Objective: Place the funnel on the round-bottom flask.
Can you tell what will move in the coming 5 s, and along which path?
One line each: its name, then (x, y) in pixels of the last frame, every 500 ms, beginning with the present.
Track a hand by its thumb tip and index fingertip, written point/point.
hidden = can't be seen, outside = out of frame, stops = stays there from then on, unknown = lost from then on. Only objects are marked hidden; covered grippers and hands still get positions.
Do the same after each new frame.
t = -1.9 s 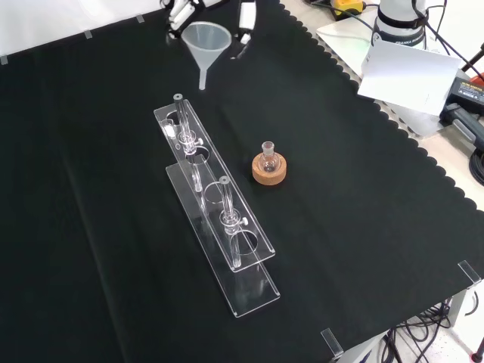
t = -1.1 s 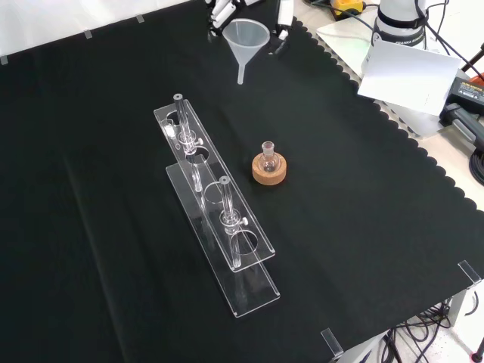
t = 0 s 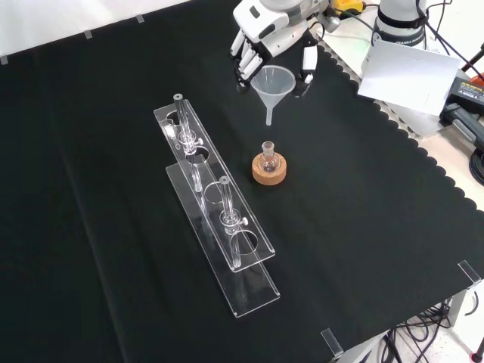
translucent plastic funnel: (272, 87) (272, 100) (271, 104) (271, 106) (271, 112) (271, 115) (271, 116) (271, 120) (270, 124) stops
white five-fingered robot hand: (296, 95)/(243, 89) (296, 107)/(244, 103) (294, 113)/(243, 108) (295, 114)/(244, 110) (294, 120)/(244, 116) (294, 123)/(244, 118) (293, 124)/(243, 120) (293, 128)/(244, 124) (292, 131)/(243, 128) stops

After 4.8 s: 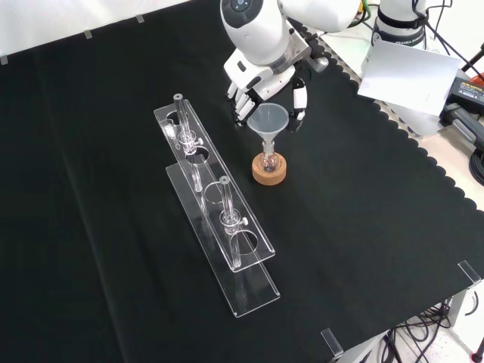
translucent plastic funnel: (268, 123) (268, 124) (268, 126) (270, 127) (271, 131) stops
white five-fingered robot hand: (290, 130)/(240, 127) (291, 132)/(240, 130) (291, 134)/(240, 132) (292, 135)/(242, 134) (294, 137)/(244, 137) (295, 138)/(244, 139) (293, 140)/(243, 141) (291, 141)/(240, 142) (289, 139)/(237, 141) (293, 141)/(237, 141) (305, 140)/(239, 140)

